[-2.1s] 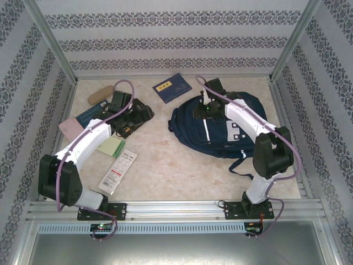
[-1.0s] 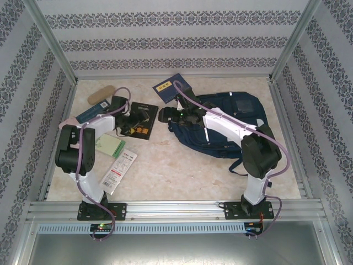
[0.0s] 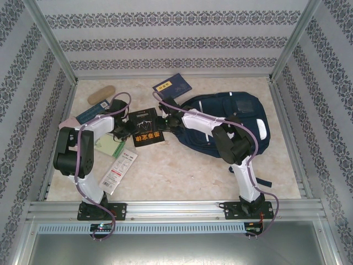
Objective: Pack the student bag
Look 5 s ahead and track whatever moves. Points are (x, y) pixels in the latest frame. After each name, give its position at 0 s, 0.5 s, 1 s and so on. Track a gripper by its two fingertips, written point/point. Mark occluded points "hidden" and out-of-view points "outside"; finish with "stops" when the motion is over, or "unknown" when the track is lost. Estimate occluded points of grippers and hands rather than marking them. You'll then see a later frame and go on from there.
black book with orange title: (147, 128) (145, 127) (143, 125) (146, 114) (151, 99) (151, 93) (147, 100) (143, 105) (143, 105) (143, 103) (154, 99)
robot's left gripper: (130, 136)/(137, 132) (133, 136)/(137, 134) (131, 135)/(135, 133) (131, 136)/(138, 132) (138, 120)/(144, 107) (143, 107)/(144, 95) (142, 102)/(142, 92) (138, 109)/(140, 100) (138, 109)/(140, 100) (138, 109)/(140, 100) (137, 107)/(139, 96)
robot's right gripper: (154, 128)/(164, 129) (153, 130)/(161, 131) (146, 126)/(152, 128) (151, 129)/(152, 129) (158, 101)/(159, 103) (156, 97)/(156, 99) (156, 101)/(157, 102) (172, 106)/(178, 109) (150, 109)/(156, 116) (150, 107)/(151, 108) (160, 102)/(161, 104)

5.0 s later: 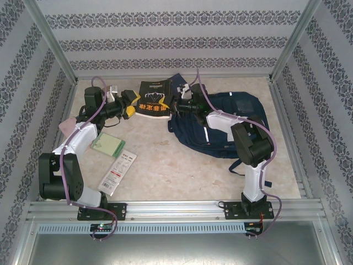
black book with orange title: (154, 99) (150, 100) (147, 102) (147, 106) (149, 108) (161, 110) (190, 111) hidden hidden hidden hidden
navy backpack: (221, 125) (221, 125) (221, 125) (221, 125) (220, 124) (217, 119) (211, 115) (206, 114) (209, 113) (210, 115) (218, 123)
robot's left gripper: (137, 107)/(139, 96) (137, 106)/(139, 99) (138, 106)/(138, 104) (138, 111)/(138, 109) (138, 111)/(139, 109) (153, 114)/(154, 112) (183, 114)/(184, 112) (207, 123)/(209, 121) (209, 127)/(219, 124) (196, 128)/(209, 125) (167, 118)/(181, 113)
robot's right gripper: (160, 102)/(160, 104) (153, 102)/(154, 104) (159, 106)/(163, 110) (187, 116)/(197, 116) (196, 126)/(196, 125) (205, 103)/(205, 103) (204, 95)/(204, 96) (203, 92)/(203, 93) (207, 91)/(208, 92) (211, 96)/(211, 96) (213, 112)/(214, 112)

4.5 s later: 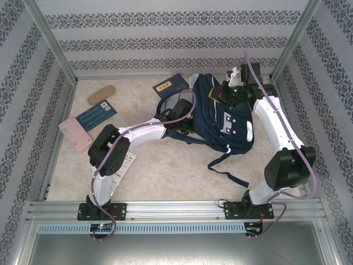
navy book with yellow label: (172, 88) (172, 88) (172, 88) (172, 89) (169, 92) (157, 107) (145, 122) (143, 127) (144, 130) stops
navy backpack: (210, 115) (218, 123) (225, 129) stops
robot's left gripper: (196, 128)/(210, 125) (168, 118)/(181, 114) (169, 102)/(169, 102) (173, 88)/(173, 88) (167, 97)/(167, 97) (140, 123)/(140, 122) (132, 130)/(137, 126) (132, 142)/(137, 137) (133, 142)/(138, 137) stops
robot's right gripper: (210, 96)/(211, 96) (213, 111)/(214, 112) (209, 122)/(210, 122) (202, 126)/(204, 126) (193, 119)/(202, 120) (174, 121)/(181, 122) (151, 117)/(157, 117) (151, 125)/(156, 124) (148, 140)/(153, 139) (153, 127)/(159, 126) (153, 132)/(158, 132)

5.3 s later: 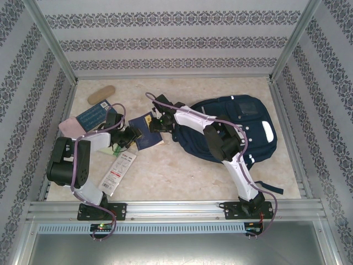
navy book with yellow label: (146, 131) (149, 128) (149, 123) (148, 118) (149, 114) (152, 111) (154, 108) (156, 107) hidden hidden hidden
navy backpack: (225, 130) (225, 130) (225, 130) (225, 130) (225, 129) (224, 127) (223, 126) (221, 124) (219, 121) (217, 119) (215, 116)
robot's left gripper: (136, 141)/(141, 135) (142, 131)/(145, 126) (142, 134)/(143, 132) (141, 131)/(142, 130) (140, 115)/(140, 115) (142, 114)/(143, 114) (143, 111)/(143, 111) (150, 111)/(151, 111) (180, 115)/(180, 114) (203, 120)/(204, 120) (209, 128)/(210, 128)
robot's right gripper: (152, 132)/(157, 132) (151, 132)/(156, 132) (152, 133)/(157, 133) (161, 119)/(169, 120) (193, 125)/(204, 124) (199, 130)/(203, 129) (203, 121)/(204, 121) (212, 102)/(212, 102) (210, 97)/(210, 97) (211, 96)/(212, 96) (213, 90)/(213, 90)

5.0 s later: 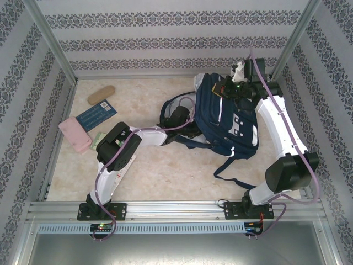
teal book with barcode: (96, 115) (96, 115) (96, 115) (96, 115) (96, 115) (99, 116) (102, 117) (105, 118) (106, 119) (118, 125) (132, 134)
navy backpack: (215, 116) (214, 117) (215, 125) (215, 130) stops
robot's left gripper: (209, 129)/(209, 128) (213, 132)/(219, 129) (173, 130)/(182, 125) (127, 115)/(138, 109) (109, 106)/(117, 99) (112, 107)/(119, 100) (129, 117)/(136, 110) (147, 131)/(155, 125) (115, 112)/(122, 104) (122, 115)/(129, 108) (155, 136)/(164, 131)
robot's right gripper: (213, 90)/(213, 90) (212, 92)/(213, 92) (203, 108)/(203, 109) (186, 122)/(196, 124) (178, 118)/(194, 121) (179, 117)/(195, 120) (176, 119)/(193, 122) (174, 120)/(191, 123) (173, 121)/(190, 123) (173, 121)/(189, 124) (167, 123)/(183, 124)

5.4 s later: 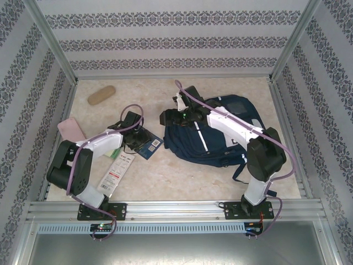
teal book with barcode: (144, 141) (143, 141) (143, 140) (144, 139) (143, 138) (141, 136) (141, 135) (146, 130) (153, 112) (156, 100) (156, 100)
robot's left gripper: (143, 145)/(150, 140) (136, 147)/(140, 143) (131, 149)/(136, 145) (133, 147)/(135, 145) (133, 147)/(135, 145) (133, 148)/(136, 146) (135, 145)/(137, 143) (131, 144)/(138, 138) (142, 121)/(148, 109) (148, 112)/(150, 105) (145, 105)/(145, 103)
robot's right gripper: (162, 122)/(176, 123) (149, 126)/(155, 126) (148, 135)/(156, 134) (146, 135)/(155, 133) (146, 136)/(156, 132) (148, 134)/(154, 134) (142, 136)/(143, 136) (151, 130)/(152, 130) (163, 108)/(164, 108) (160, 101)/(160, 102) (161, 103)/(162, 104)

